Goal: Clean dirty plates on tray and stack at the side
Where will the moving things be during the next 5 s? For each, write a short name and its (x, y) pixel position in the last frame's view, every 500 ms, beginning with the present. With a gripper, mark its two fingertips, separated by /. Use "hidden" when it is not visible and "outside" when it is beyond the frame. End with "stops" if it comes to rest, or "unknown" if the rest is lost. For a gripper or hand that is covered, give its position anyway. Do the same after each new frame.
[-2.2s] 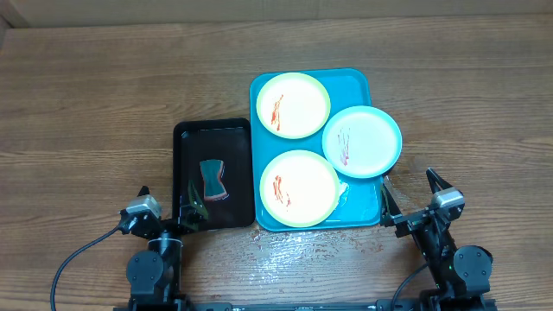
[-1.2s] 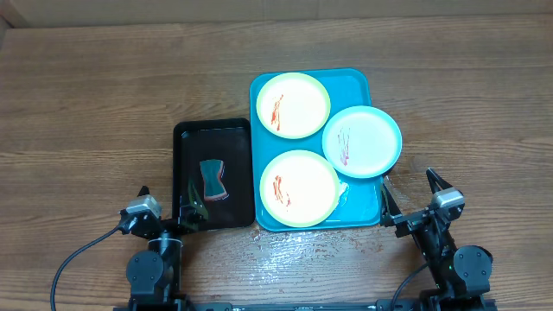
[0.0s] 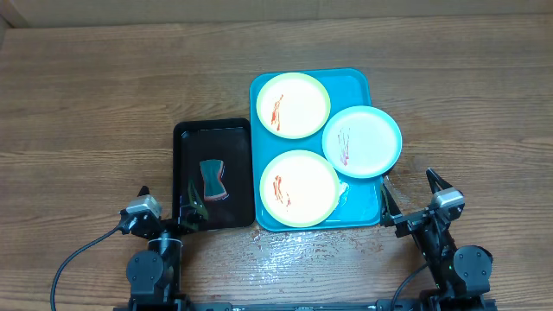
robot's left gripper: (147, 188)/(188, 178) (147, 188)/(188, 178) (147, 188)/(188, 178) (147, 188)/(188, 178) (147, 188)/(188, 178) (147, 188)/(188, 178) (147, 188)/(188, 178) (147, 188)/(188, 178) (147, 188)/(188, 178) (147, 188)/(188, 178) (161, 179)/(203, 178)

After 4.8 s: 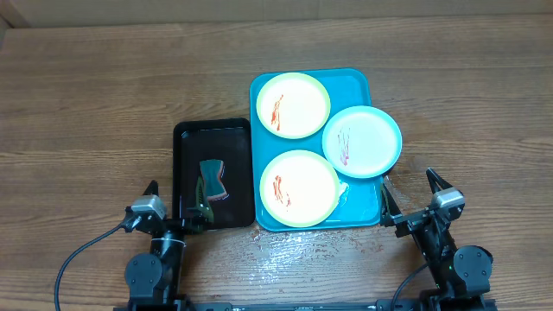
yellow plate: (299, 188) (299, 188) (299, 188) (299, 188) (299, 187) (298, 183) (297, 178) stops
green and orange sponge: (213, 180) (213, 180) (213, 180) (213, 180) (213, 180) (214, 181) (214, 182) (215, 182) (225, 169) (265, 151) (283, 170)
robot's left gripper: (156, 183)/(197, 178) (162, 177)/(204, 176) (174, 127)/(216, 118) (190, 131)/(228, 119) (183, 136)/(223, 123) (186, 141)/(221, 134) (207, 170)/(230, 164) (216, 179)/(216, 179) (212, 159)/(213, 159) (276, 137)/(276, 137) (281, 166)/(281, 166)
robot's right gripper: (382, 184)/(427, 170) (372, 194)/(414, 170) (376, 154)/(419, 140) (356, 144)/(393, 141) (330, 183)/(353, 181) (332, 179)/(332, 179) stops

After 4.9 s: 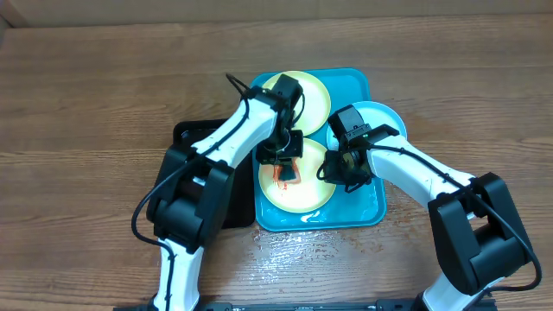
yellow plate: (297, 175) (297, 175) (301, 175) (301, 175) (296, 168) (301, 168) (301, 172) (301, 172) (301, 173) (301, 173) (278, 151)
green and orange sponge: (286, 169) (272, 173) (303, 185) (277, 186) (271, 168) (313, 171) (287, 183) (263, 183) (239, 183) (215, 183) (215, 179)
robot's left gripper: (289, 164)/(289, 164) (275, 166)/(275, 166) (310, 181)/(310, 181) (275, 180)/(275, 180) (270, 161)/(270, 161) (321, 165)/(321, 165) (288, 180)/(289, 180) (270, 169)/(270, 169) (222, 139)/(222, 139) (207, 178)/(216, 176) (171, 132)/(212, 117)
robot's right gripper: (336, 178)/(336, 178) (336, 178)/(337, 178) (339, 179)/(339, 179) (339, 179)/(339, 179) (335, 178)/(336, 178) (339, 178)/(339, 178) (339, 178)/(339, 178) (339, 178)/(339, 178) (339, 178)/(339, 178) (340, 179)/(340, 179) (335, 143)/(335, 143)

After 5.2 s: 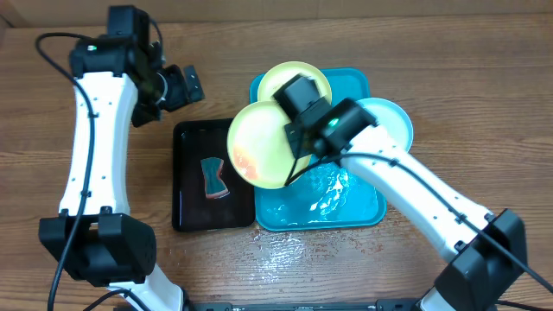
yellow plate: (270, 144) (235, 148) (225, 147) (226, 146) (249, 132) (291, 108) (414, 106) (441, 137) (424, 143) stops
light blue plate: (373, 134) (373, 134) (373, 134) (373, 134) (373, 134) (373, 134) (373, 134) (371, 134) (369, 135) (362, 139) (341, 153)
robot's left gripper: (161, 116)/(202, 98) (149, 115)/(187, 93) (150, 115)/(188, 94) (150, 115)/(188, 94) (150, 115)/(188, 94) (150, 115)/(188, 94) (150, 115)/(188, 94) (150, 115)/(188, 94) (150, 114)/(188, 94) (172, 111)/(212, 100) (174, 110)/(215, 101)
robot's right gripper: (310, 133)/(311, 133) (271, 136)/(271, 136) (261, 142)/(262, 142) (265, 138)/(265, 138) (262, 141)/(262, 141) (315, 117)/(315, 117) (472, 112)/(472, 112) (463, 168)/(463, 168) (425, 152)/(441, 161) (397, 138)/(407, 141) (387, 157)/(387, 157)

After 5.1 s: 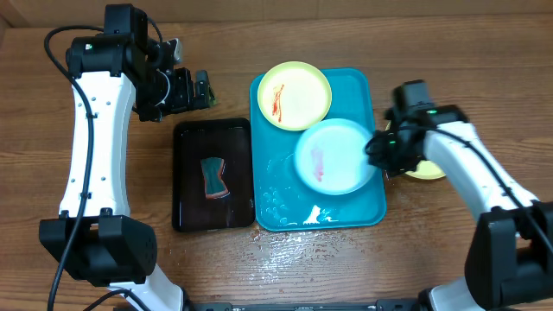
light blue plate: (335, 156) (315, 171) stops
green and orange sponge: (214, 178) (214, 178) (214, 178) (215, 181) (215, 184) (215, 187) (216, 190) (216, 192) (214, 190) (210, 165) (229, 142)
robot's left gripper: (174, 110)/(215, 101) (170, 119)/(212, 109) (192, 149)/(224, 142) (203, 164)/(215, 161) (211, 169)/(214, 169) (200, 166)/(223, 161) (216, 179)/(216, 179) (205, 185)/(223, 182) (215, 192)/(216, 192) (208, 144)/(208, 144) (211, 131)/(212, 131)
robot's right gripper: (372, 163)/(372, 163) (354, 176)/(361, 179) (359, 151)/(371, 154) (360, 157)/(372, 159) (360, 158)/(371, 160) (360, 160)/(372, 162) (360, 159)/(373, 161) (361, 160)/(375, 162) (364, 159)/(378, 161) (368, 153)/(384, 157) (347, 171)/(360, 172)

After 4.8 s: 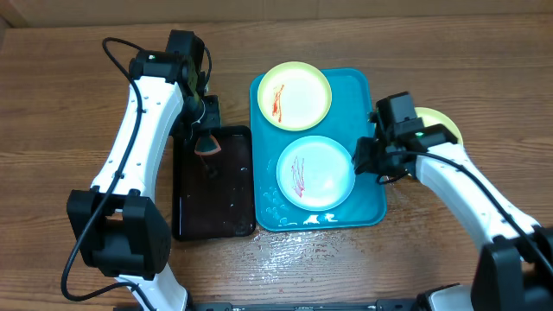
green and orange sponge: (206, 143) (263, 141) (293, 161) (288, 170) (300, 180) (286, 175) (310, 179) (289, 176) (283, 173) (292, 187) (297, 193)
robot's left gripper: (206, 133)/(206, 133) (258, 118)/(258, 118) (296, 159)/(296, 159) (292, 159)/(292, 159) (305, 178)/(305, 178) (277, 165)/(277, 165) (324, 182)/(324, 182) (282, 176)/(282, 176) (283, 163)/(283, 163) (304, 186)/(305, 187) (298, 181)/(298, 181)
robot's right gripper: (353, 160)/(369, 162) (345, 180)/(351, 180) stops

